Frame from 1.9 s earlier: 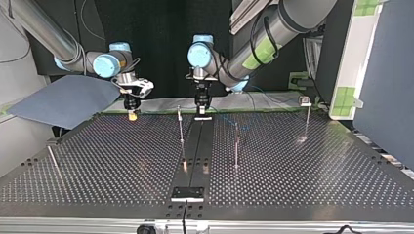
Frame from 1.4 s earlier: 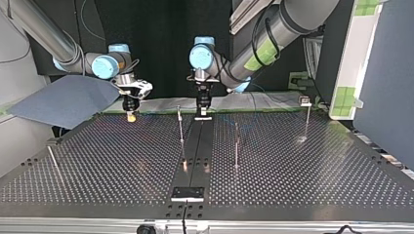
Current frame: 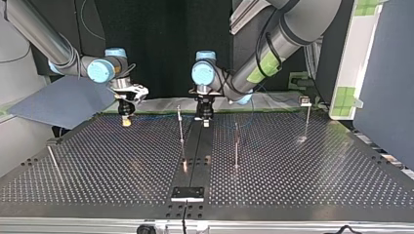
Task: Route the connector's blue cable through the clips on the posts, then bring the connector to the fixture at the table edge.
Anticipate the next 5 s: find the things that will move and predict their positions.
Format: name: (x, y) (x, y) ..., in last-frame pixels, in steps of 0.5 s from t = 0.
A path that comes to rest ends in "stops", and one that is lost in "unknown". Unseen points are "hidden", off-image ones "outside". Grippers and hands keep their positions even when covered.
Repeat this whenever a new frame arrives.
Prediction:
robot's left gripper: (207, 126) (205, 128) (203, 132) (204, 134) (203, 134) (203, 129) (202, 121) (197, 119) (189, 114) (190, 114) (186, 113)

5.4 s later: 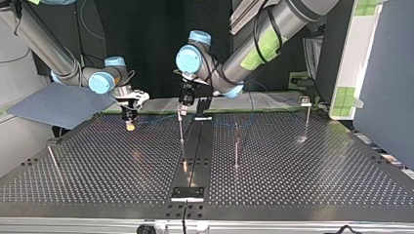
robot's left gripper: (185, 110) (188, 101) (187, 103) (187, 102) (183, 99) (172, 78) (182, 77) (193, 79) (204, 75) (216, 65) (226, 52)

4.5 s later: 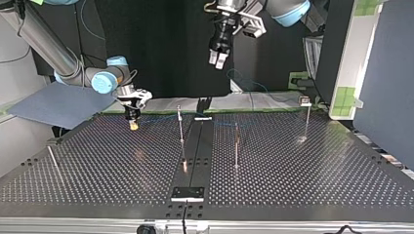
yellow connector: (134, 127) (128, 130) (117, 136) (101, 143) (77, 147) (61, 146) (60, 139) (60, 134) (57, 134) (54, 135) (52, 135)
thin blue cable: (226, 124) (223, 125) (219, 124) (213, 125) (204, 124) (198, 122) (199, 123) (200, 124) (198, 123) (197, 121) (196, 120)
robot's left gripper: (216, 65) (226, 52) (228, 52) stops
robot's right gripper: (136, 124) (130, 128) (122, 135) (104, 140) (80, 145) (55, 143) (59, 135) (65, 129) (61, 134) (58, 136) (55, 133)

